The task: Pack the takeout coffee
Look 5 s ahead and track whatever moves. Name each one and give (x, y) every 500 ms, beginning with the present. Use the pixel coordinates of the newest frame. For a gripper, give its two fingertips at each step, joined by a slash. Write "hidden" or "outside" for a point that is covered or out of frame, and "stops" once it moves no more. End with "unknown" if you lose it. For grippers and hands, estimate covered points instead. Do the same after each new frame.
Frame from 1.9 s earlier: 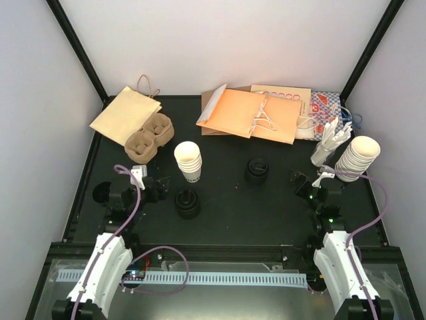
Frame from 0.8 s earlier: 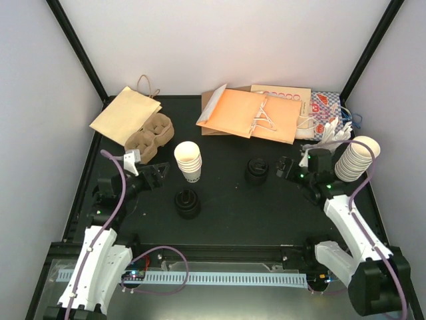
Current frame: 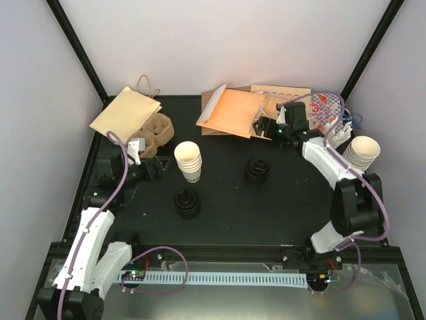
orange paper bag with white handles: (232, 112) (232, 112) (236, 103) (242, 92) (246, 98) (249, 130) (252, 159) (252, 167) (260, 167) (269, 166) (279, 163)
robot's left gripper: (153, 160)/(171, 159) (154, 161)/(172, 160) (153, 161)/(172, 161) (152, 161)/(171, 161) (149, 156)/(169, 157) (157, 152)/(175, 155) (187, 157)/(206, 165) (201, 166)/(220, 175) (205, 167)/(223, 176) (210, 172)/(229, 180) (216, 176)/(235, 184)
robot's right gripper: (253, 125)/(271, 131) (243, 116)/(256, 122) (243, 116)/(247, 118) (249, 104)/(249, 104) (253, 101)/(253, 101) (257, 134)/(257, 134) (262, 163)/(263, 163) (266, 165)/(266, 165) (276, 163)/(276, 163) (281, 161)/(282, 161) (290, 157)/(290, 157)

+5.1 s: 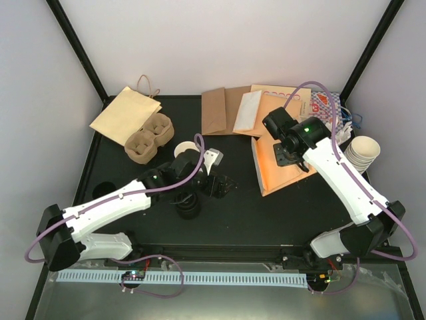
orange paper bag with white handles: (282, 162) (286, 159) (289, 156) (263, 151) (242, 163) (247, 182) (242, 184) (234, 182) (224, 183) (213, 185) (213, 178)
short stack of white paper cups: (188, 161) (188, 161) (188, 161) (188, 161) (188, 161) (188, 161) (188, 161) (188, 161) (181, 161) (168, 159) (161, 159)
stack of black lids: (188, 203) (188, 203) (188, 203) (188, 203) (188, 203) (188, 203) (187, 203) (186, 203) (176, 203) (164, 203) (157, 203)
robot's left gripper: (216, 175)/(235, 184) (213, 174)/(231, 183) (211, 173)/(230, 183) (198, 169)/(218, 179) (183, 169)/(205, 178) (181, 169)/(204, 179) (180, 169)/(203, 179) stops
robot's right gripper: (293, 155)/(293, 155) (303, 152)/(303, 152) (294, 151)/(294, 151) (268, 154)/(268, 154) (257, 163)/(257, 163) (265, 185)/(265, 185) (262, 187)/(262, 187) (255, 186)/(255, 186) (248, 189)/(248, 189) (235, 189)/(235, 189) (225, 186)/(225, 186)

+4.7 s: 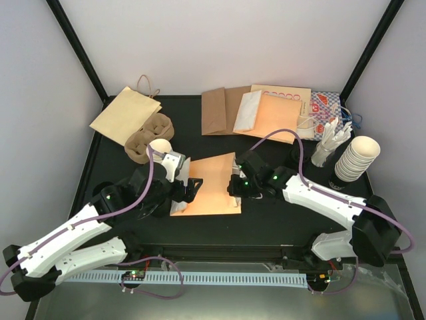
orange paper bag with white handles: (207, 185) (219, 171) (231, 157) (237, 151) (240, 151) (238, 154) (237, 155) (245, 146) (251, 142) (253, 142) (256, 143)
robot's left gripper: (179, 172)/(202, 181) (175, 173)/(199, 181) (191, 173)/(213, 183) (203, 175)/(225, 182) (209, 177)/(230, 181) (213, 176)/(229, 177) (213, 177)/(225, 178) (207, 181)/(218, 181) (205, 183)/(217, 183) (204, 180)/(217, 181) (210, 169)/(223, 171)
robot's right gripper: (228, 189)/(228, 189) (231, 182)/(231, 182) (245, 164)/(245, 164) (254, 161)/(254, 161) (255, 164)/(255, 164) (255, 166)/(255, 166) (256, 168)/(257, 168) (263, 163)/(264, 163) (267, 159)/(267, 159) (275, 155)/(276, 155) (273, 158)/(273, 158)

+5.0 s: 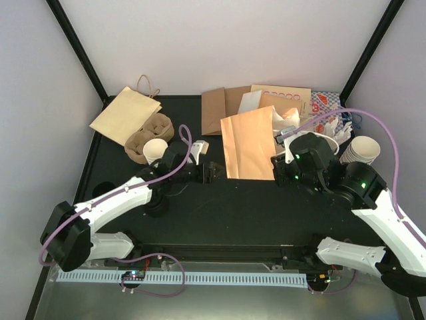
orange paper bag with white handles: (256, 143) (262, 158) (247, 163) (240, 166) (240, 166) (241, 166) (242, 165) (242, 165) (244, 161) (248, 153) (243, 151)
robot's left gripper: (211, 168)/(224, 170) (206, 167)/(220, 170) (196, 168)/(212, 171) (183, 168)/(202, 170) (203, 173)/(221, 175) (213, 166)/(235, 164) (213, 166)/(234, 163) (206, 164)/(227, 160) (200, 162)/(222, 159) (186, 151)/(208, 148) (189, 146)/(211, 149)
robot's right gripper: (272, 159)/(273, 159) (266, 166)/(267, 165) (236, 165)/(249, 159) (249, 154)/(274, 143) (261, 158)/(289, 151) (259, 149)/(283, 144) (258, 145)/(273, 140) (254, 145)/(265, 141) (258, 138)/(258, 138) (266, 136)/(266, 136) (262, 135)/(262, 135)

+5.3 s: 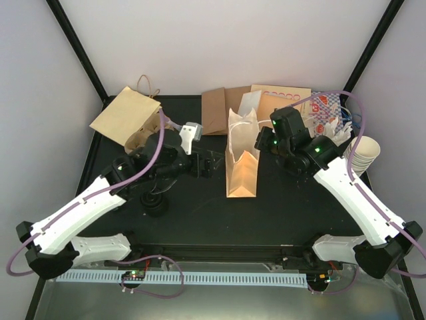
orange paper bag with white handles: (242, 153) (241, 153) (238, 157) (238, 157) (229, 158) (219, 158) (219, 156) (217, 153) (217, 156) (218, 160) (219, 166)
robot's left gripper: (200, 151)/(224, 157) (204, 145)/(231, 155) (211, 139)/(239, 147) (203, 138)/(221, 140) (207, 137)/(207, 137) (208, 137)/(208, 137) (211, 136)/(211, 136) (209, 128)/(210, 128) (213, 126)/(213, 126) (214, 121)/(214, 121) (215, 119)/(215, 119)
robot's right gripper: (260, 137)/(260, 137) (259, 137)/(259, 137) (256, 139)/(256, 139) (255, 140)/(255, 140) (251, 141)/(257, 142) (241, 146)/(262, 143) (262, 151)/(291, 148) (271, 155)/(300, 154) (270, 155)/(298, 151) (265, 161)/(292, 157) (262, 165)/(288, 162)

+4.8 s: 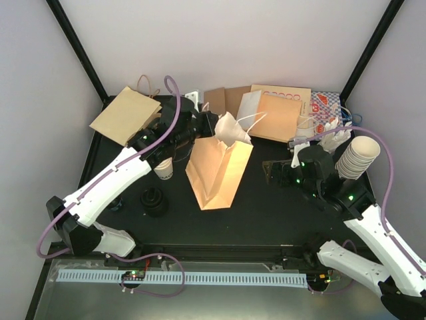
orange paper bag with white handles: (219, 163) (219, 171) (218, 178) (216, 181) (216, 181) (216, 181) (222, 169) (229, 153) (240, 151) (245, 154) (247, 155)
robot's left gripper: (216, 117)/(216, 117) (202, 132)/(214, 128) (195, 139)/(210, 136) (193, 145)/(207, 142) (192, 145)/(207, 142) (192, 145)/(207, 142) (179, 137)/(195, 134) (159, 131)/(179, 128) (159, 135)/(179, 132) (154, 140)/(176, 138) (150, 143)/(174, 142)
robot's right gripper: (263, 164)/(290, 161) (260, 167)/(286, 164) (254, 164)/(279, 159) (239, 157)/(257, 148) (231, 162)/(242, 151) (228, 161)/(232, 156) (237, 147)/(237, 147) (250, 140)/(250, 140) (257, 141)/(257, 141) (256, 141)/(262, 142) (254, 136)/(277, 139)

